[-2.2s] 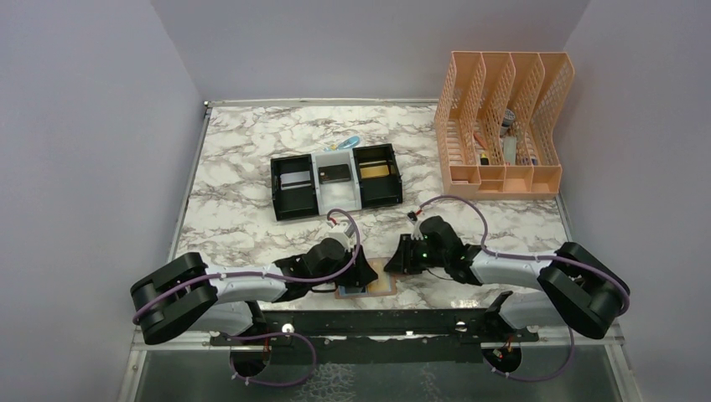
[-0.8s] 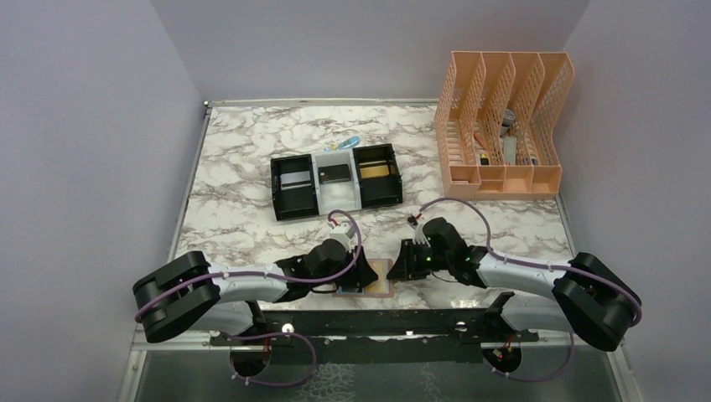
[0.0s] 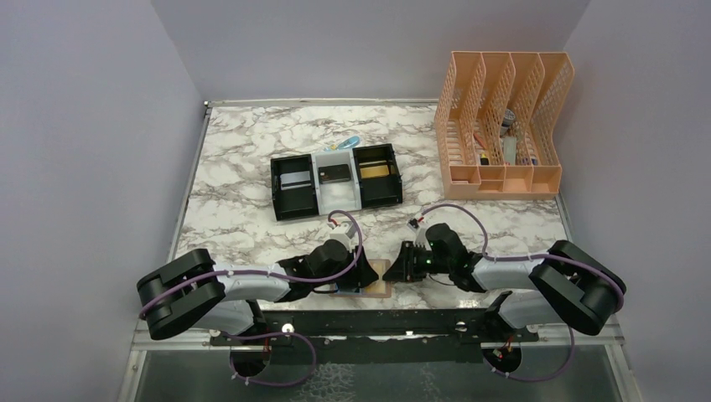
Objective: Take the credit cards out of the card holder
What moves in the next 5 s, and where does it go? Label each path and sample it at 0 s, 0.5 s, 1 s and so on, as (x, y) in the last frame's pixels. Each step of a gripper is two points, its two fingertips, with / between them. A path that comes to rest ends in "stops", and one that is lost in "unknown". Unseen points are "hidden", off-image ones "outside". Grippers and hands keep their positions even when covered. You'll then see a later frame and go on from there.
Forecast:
robot's left gripper: (365, 274)/(378, 276) (361, 272)/(371, 272) (360, 271)/(370, 272) (360, 272)/(370, 271) (359, 271)/(365, 270) (362, 268)/(364, 268) (361, 270)/(361, 270) (361, 270)/(361, 270) (362, 273)/(368, 272) (365, 273)/(374, 273) (361, 271)/(374, 270)

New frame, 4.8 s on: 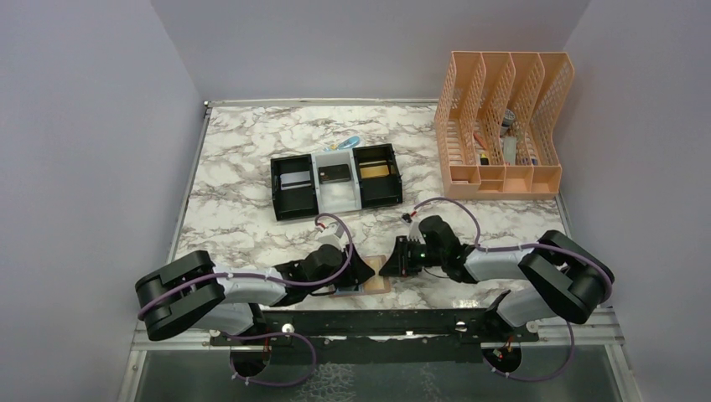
robot's left gripper: (363, 272)/(374, 271) (358, 271)/(372, 270) (362, 271)/(370, 271) (357, 274)/(360, 274) stops

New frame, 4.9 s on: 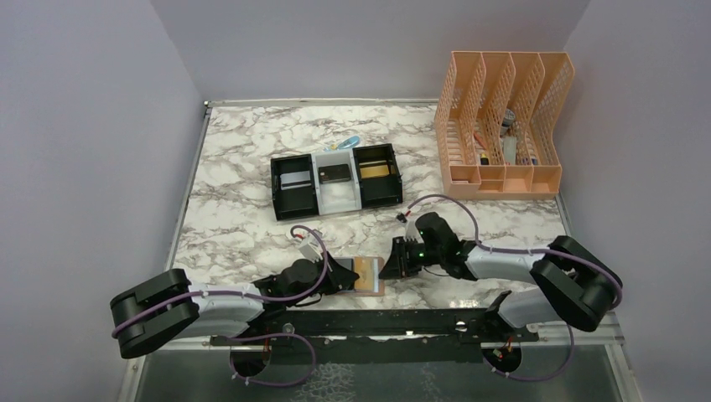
gold credit card: (363, 274) (363, 275) (364, 275) (363, 275) (361, 274) (358, 273) (355, 272) (355, 272) (356, 271) (344, 262) (329, 251)
robot's left gripper: (358, 274)/(358, 274) (357, 276)/(358, 275) (358, 275)/(359, 275) (357, 276)/(360, 275) (358, 273)/(359, 273) (356, 273)/(356, 273) (352, 272)/(352, 272) (350, 274)/(352, 273) (358, 273)/(358, 273) (351, 264)/(351, 264) (335, 249)/(335, 249)
robot's right gripper: (379, 276)/(382, 275) (372, 279)/(376, 279) (370, 279)/(374, 279) (369, 278)/(373, 277) (368, 278)/(372, 277) (368, 278)/(372, 277) (373, 273)/(377, 272) (363, 269)/(368, 269) (365, 268)/(370, 267) (372, 264)/(377, 263) (366, 260)/(371, 260)

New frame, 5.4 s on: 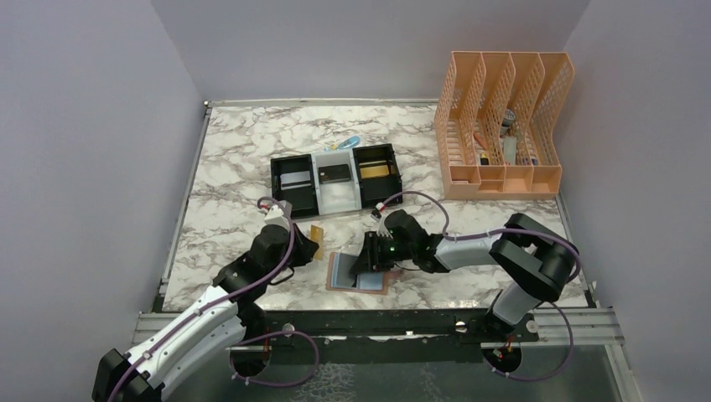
gold credit card: (317, 242) (326, 247) (342, 231) (356, 211) (365, 199) (366, 199) (366, 199) (366, 197) (368, 192) (376, 176) (385, 162)
robot's left gripper: (317, 244)/(317, 244) (326, 248)/(326, 248) (338, 244)/(338, 244) (358, 204)/(358, 204) (364, 199)/(364, 199) (364, 201)/(365, 201) (364, 200)/(364, 200) (363, 202)/(363, 202) (363, 201)/(363, 201) (330, 198)/(351, 196) (274, 200)/(308, 200)
robot's right gripper: (352, 269)/(358, 269) (357, 261)/(367, 260) (370, 234)/(381, 236) (374, 198)/(383, 197) (371, 209)/(373, 208) (368, 205)/(368, 205) (368, 203)/(367, 203) (368, 201)/(367, 201) (367, 198)/(367, 198) (376, 177)/(377, 177) (388, 166)/(389, 165)

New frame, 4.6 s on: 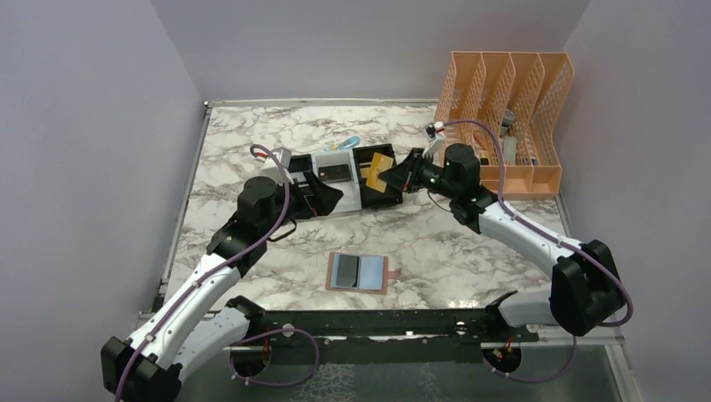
gold credit card: (379, 172) (387, 160) (374, 169) stops
robot's left gripper: (315, 193)/(341, 191) (270, 204)/(305, 204) (261, 207)/(297, 207) stops
robot's right gripper: (380, 175)/(381, 175) (387, 163)/(388, 163) (383, 168)/(384, 167) (381, 159)/(381, 158) (375, 157)/(375, 155) (370, 163)/(372, 158) (370, 166)/(373, 156) (370, 164)/(373, 154) (371, 170)/(374, 160) (369, 160)/(375, 150) (350, 166)/(364, 160)

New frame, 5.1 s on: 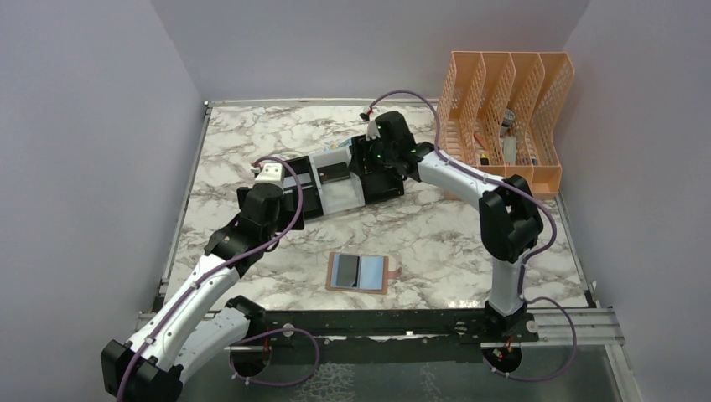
gold credit card: (375, 165) (375, 165) (383, 168) (388, 170) (392, 173) stops
black and white three-compartment tray: (337, 180) (337, 180) (344, 182) (350, 185) (355, 188) stops
robot's left gripper: (262, 209)/(297, 210) (262, 209)/(297, 209) (262, 209)/(297, 210) (265, 210)/(300, 211) (272, 211)/(306, 212) (309, 245)/(330, 243) (338, 262)/(347, 262) (342, 267)/(347, 268) (340, 271)/(346, 271) (343, 276)/(347, 276) (339, 271)/(342, 272)
robot's right gripper: (348, 170)/(362, 165) (356, 183)/(368, 180) (366, 188)/(374, 187) (378, 199)/(390, 198) (381, 203)/(398, 201) (377, 253)/(384, 252) (362, 271)/(367, 271) (359, 272)/(363, 273) stops

